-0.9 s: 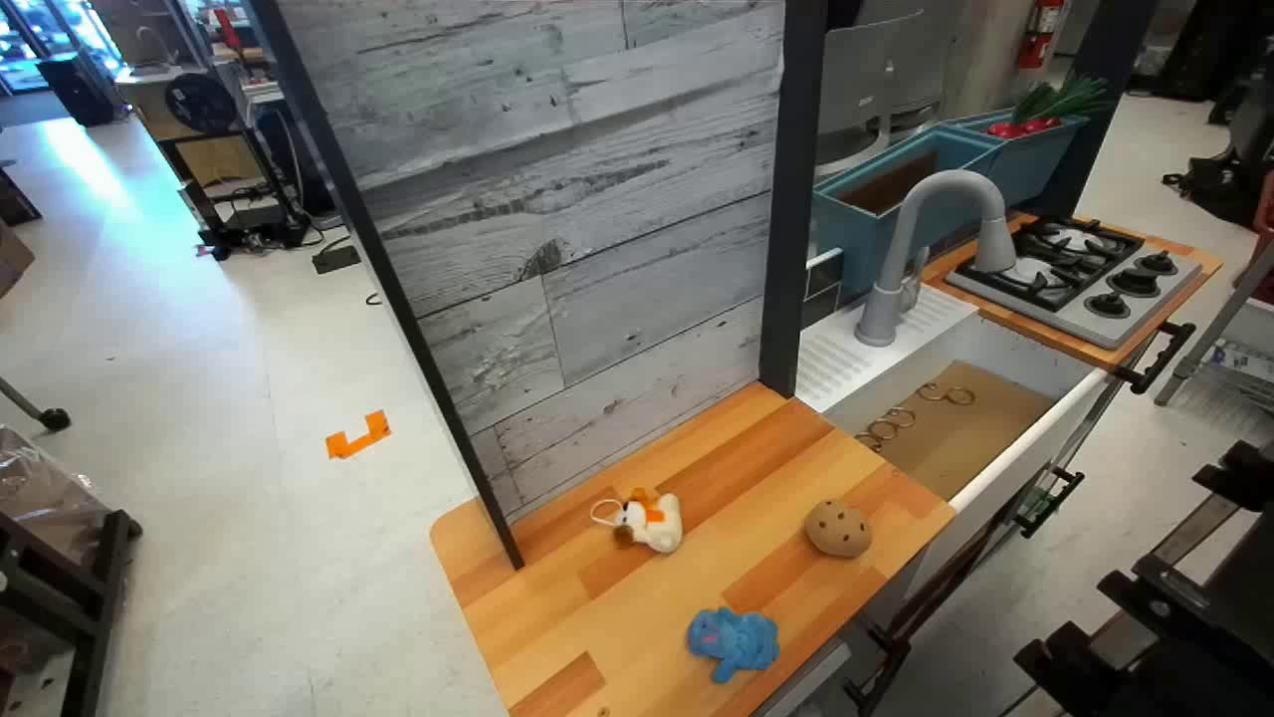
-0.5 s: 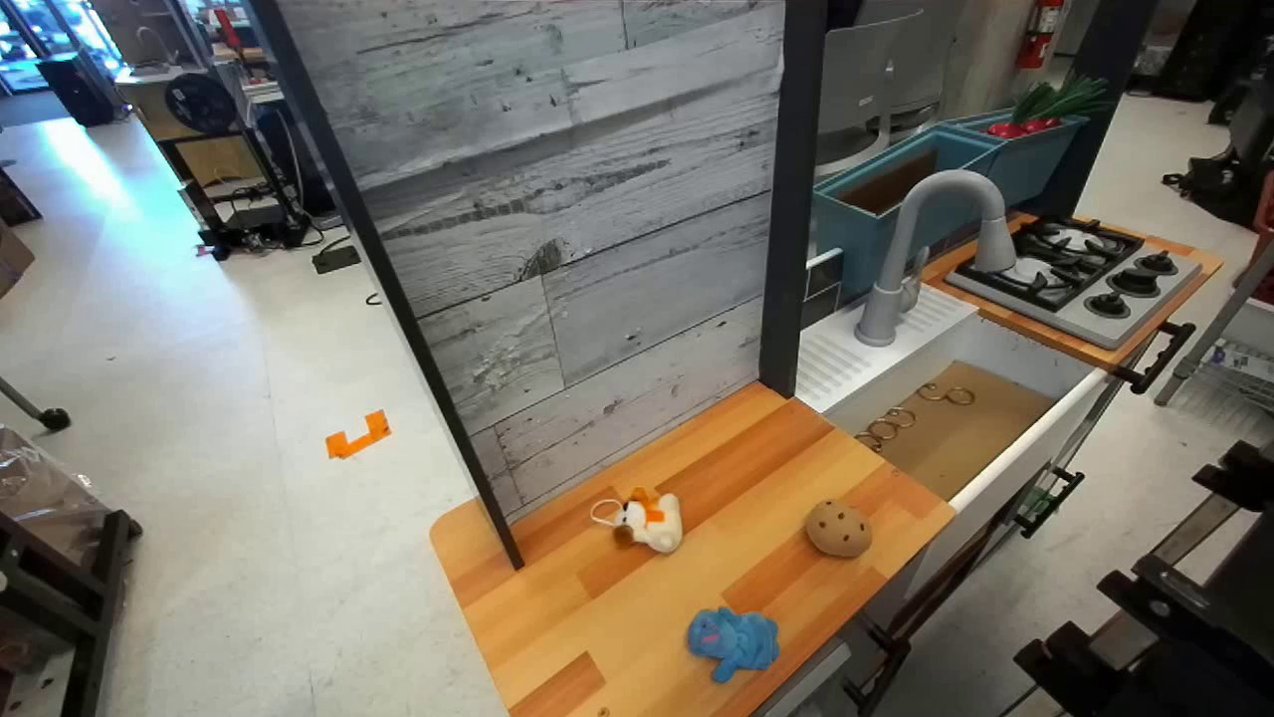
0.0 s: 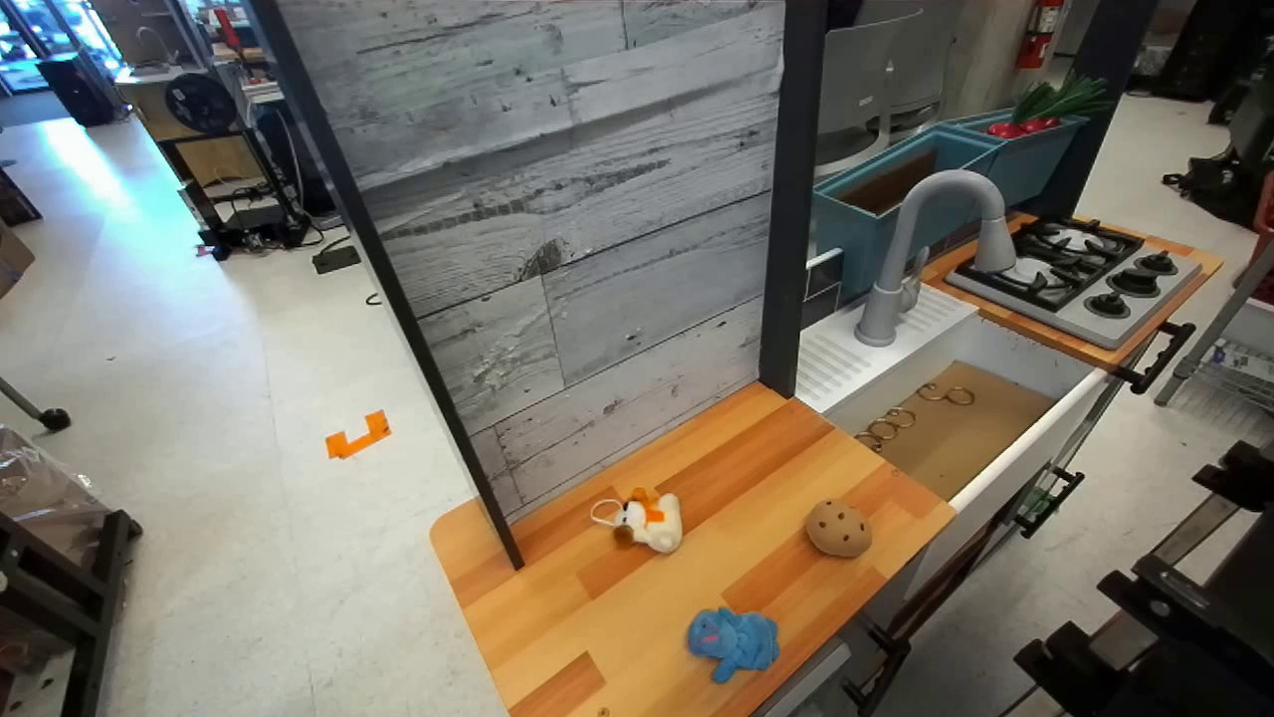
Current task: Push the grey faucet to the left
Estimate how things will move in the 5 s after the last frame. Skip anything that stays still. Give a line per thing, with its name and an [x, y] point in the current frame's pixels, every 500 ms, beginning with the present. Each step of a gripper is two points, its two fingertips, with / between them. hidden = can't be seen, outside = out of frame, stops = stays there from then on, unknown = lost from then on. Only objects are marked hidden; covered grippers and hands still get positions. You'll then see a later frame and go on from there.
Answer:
gripper: outside outside outside outside [1201, 91]/[1131, 107] [1098, 174]/[1034, 193] [1054, 230]/[1001, 257] [1032, 244]/[991, 279] [1009, 261]/[985, 306] [1004, 286]/[1012, 340] [997, 403]/[1035, 474]

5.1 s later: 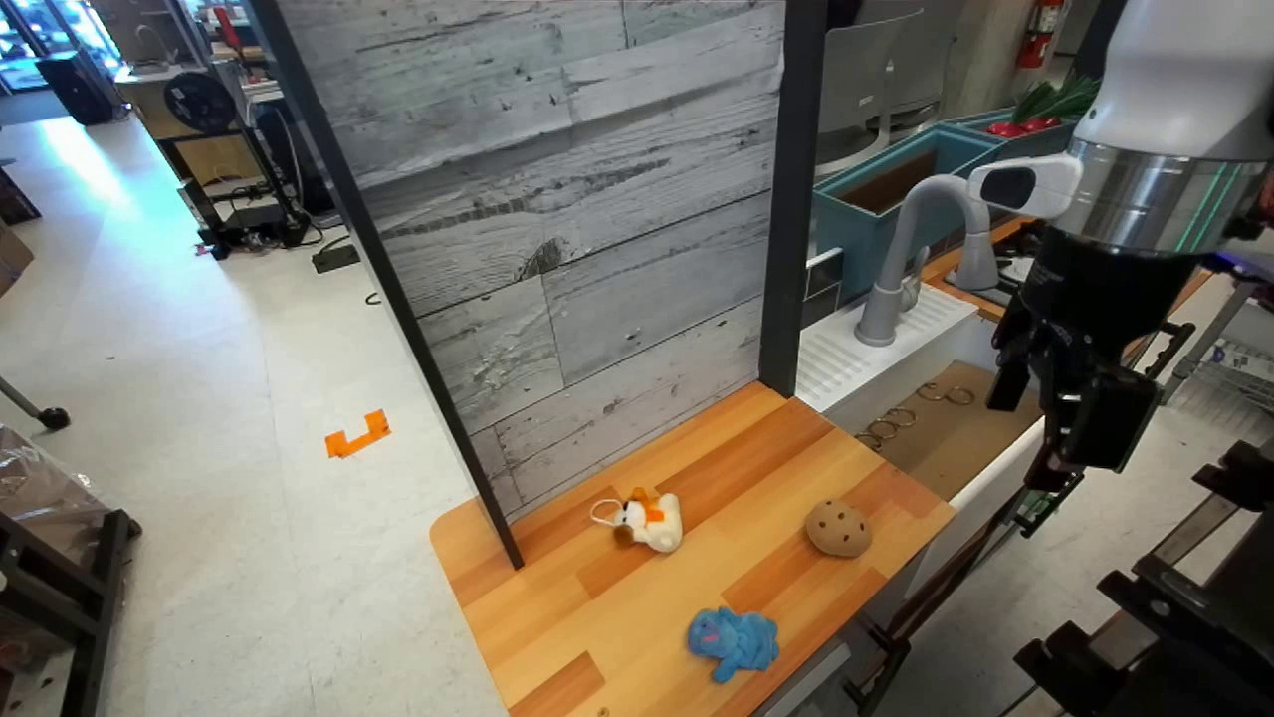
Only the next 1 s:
gripper: [1000, 410]/[1040, 483] [1061, 400]/[1085, 471] [1170, 300]/[1137, 353]

